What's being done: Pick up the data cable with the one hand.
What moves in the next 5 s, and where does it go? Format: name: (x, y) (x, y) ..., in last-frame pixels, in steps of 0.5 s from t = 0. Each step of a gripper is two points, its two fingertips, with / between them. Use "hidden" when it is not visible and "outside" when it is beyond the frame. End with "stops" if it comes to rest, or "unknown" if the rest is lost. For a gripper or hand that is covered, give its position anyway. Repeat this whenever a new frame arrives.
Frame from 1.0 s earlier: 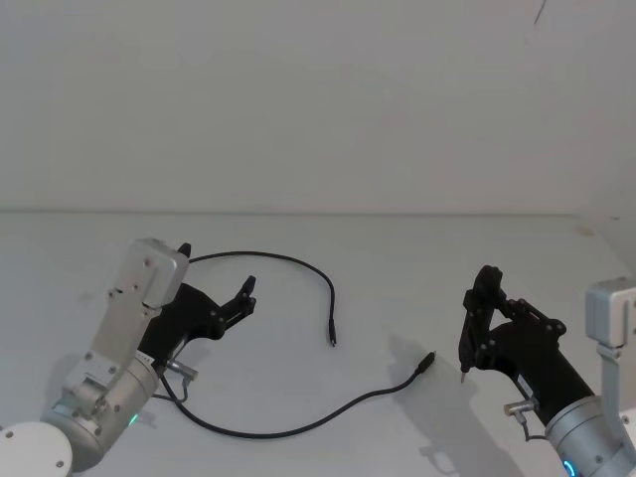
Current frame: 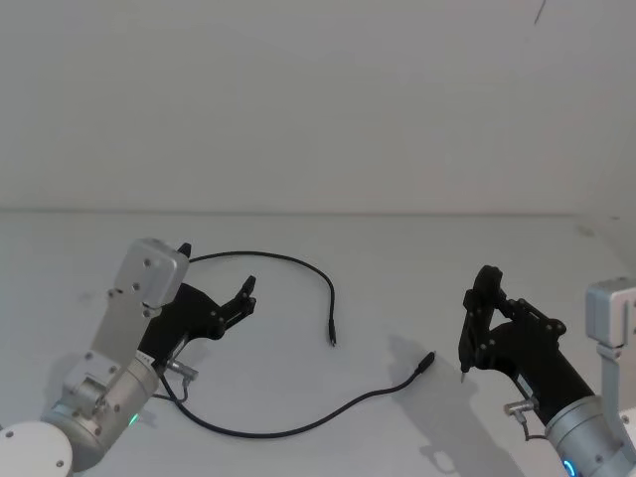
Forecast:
black test pen screwdriver: (477, 318) (477, 313) (477, 313) (477, 314) (477, 318) (477, 318) (477, 318) (477, 318) (477, 317) (478, 316) (482, 289)
robot's left gripper: (191, 243)/(253, 277) (199, 243)/(260, 280) (216, 250)/(268, 294) (243, 273)/(286, 321) (290, 311)/(328, 361) (322, 332)/(359, 382) (345, 348)/(381, 398) (360, 359)/(390, 403) (370, 373)/(384, 393) (374, 382)/(376, 385) (380, 373)/(382, 377)
robot's right gripper: (472, 290)/(491, 285) (472, 290)/(491, 285) (472, 290)/(491, 285) (472, 290)/(491, 285) (472, 290)/(491, 285) (472, 290)/(491, 285) (472, 290)/(491, 285) (472, 290)/(491, 285) (472, 290)/(491, 285) (472, 290)/(491, 285) (477, 269)/(496, 264)

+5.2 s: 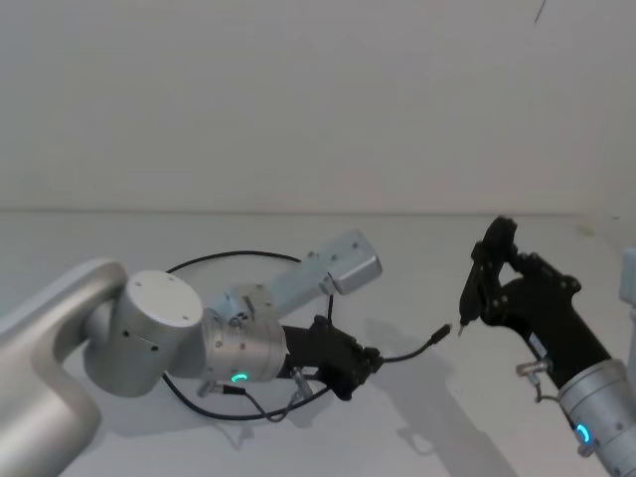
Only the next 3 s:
black data cable: (270, 336) (264, 325) (261, 320) stops
black test pen screwdriver: (485, 271) (499, 234) (500, 214) (491, 207) (483, 203) (480, 205) (478, 206)
robot's left gripper: (382, 359)/(384, 362) (367, 326)/(369, 330) (359, 315)/(361, 319) (357, 312)/(359, 316) stops
robot's right gripper: (481, 246)/(501, 241) (497, 204)/(518, 200) (501, 184)/(521, 181) (492, 183)/(511, 179) (483, 178)/(501, 174) stops

